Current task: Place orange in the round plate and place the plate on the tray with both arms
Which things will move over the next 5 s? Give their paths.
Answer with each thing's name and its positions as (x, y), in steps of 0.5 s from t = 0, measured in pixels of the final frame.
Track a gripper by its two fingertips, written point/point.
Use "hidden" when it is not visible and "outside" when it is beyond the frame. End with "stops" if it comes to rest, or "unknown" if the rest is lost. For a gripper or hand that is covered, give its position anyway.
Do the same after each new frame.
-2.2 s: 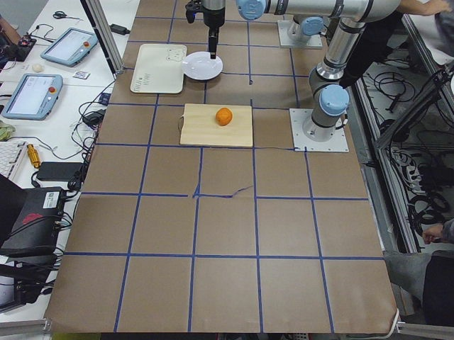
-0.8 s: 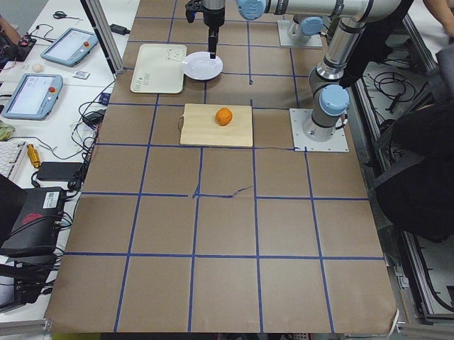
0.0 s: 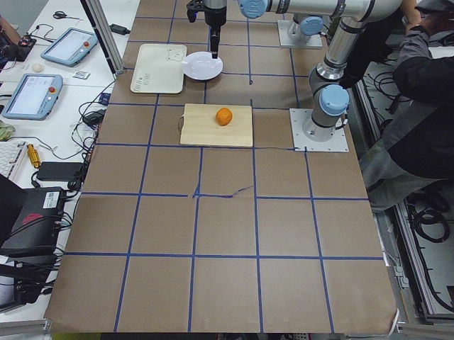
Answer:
orange: (224, 116) (224, 116) (224, 116) (224, 116) (223, 116) (222, 117) (213, 108) (197, 93) (193, 76) (194, 68) (197, 65)
robot's left gripper: (216, 59)/(217, 45) (218, 71)/(217, 57) (225, 95)/(218, 82) (231, 112)/(221, 101) (229, 119)/(220, 108) (228, 121)/(220, 111) (222, 119)/(216, 110) (204, 101)/(197, 91) (197, 77)/(189, 68) (200, 65)/(192, 57) (206, 65)/(196, 56)

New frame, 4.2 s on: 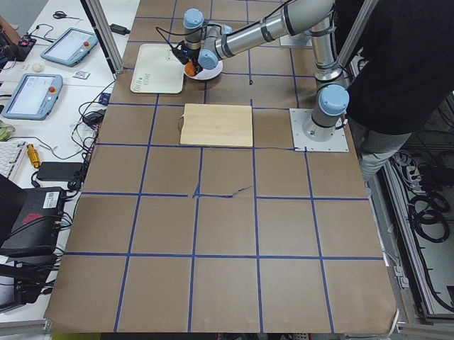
orange: (192, 69) (195, 67) (199, 65) (201, 63) (201, 62) (201, 62) (201, 62) (201, 62) (201, 62) (201, 62) (198, 65)
robot's left gripper: (198, 71)/(189, 62) (203, 65)/(194, 57) (206, 65)/(195, 55) (204, 65)/(196, 53) (216, 59)/(214, 47) (224, 54)/(224, 42) (222, 58)/(222, 45) (218, 58)/(218, 44) stops
robot's right gripper: outside outside outside outside (214, 3)/outside (208, 22)/(209, 20) (207, 42)/(208, 43) (206, 51)/(207, 53) (206, 54)/(208, 57) stops

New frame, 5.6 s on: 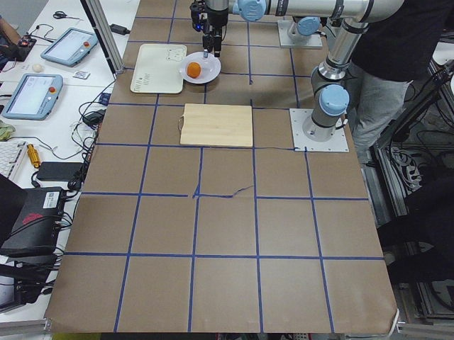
orange: (194, 70) (192, 66) (191, 63) (178, 56) (164, 52) (160, 57) (157, 62) stops
white round plate: (200, 68) (199, 64) (197, 59) (184, 52) (170, 48) (167, 53) (163, 58) stops
robot's right gripper: (206, 58)/(208, 59) (207, 57)/(207, 58) (205, 51)/(205, 51) (196, 40)/(196, 40) (173, 38)/(174, 39) (170, 43)/(170, 43) (171, 48)/(172, 48) (171, 47)/(173, 48) (168, 37)/(175, 39) (179, 20)/(185, 15) outside

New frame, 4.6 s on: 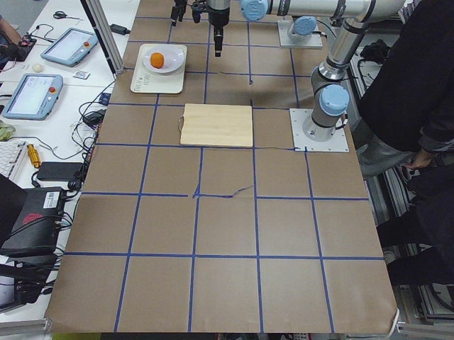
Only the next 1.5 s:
robot's right gripper: (185, 13)/(191, 7) outside outside outside

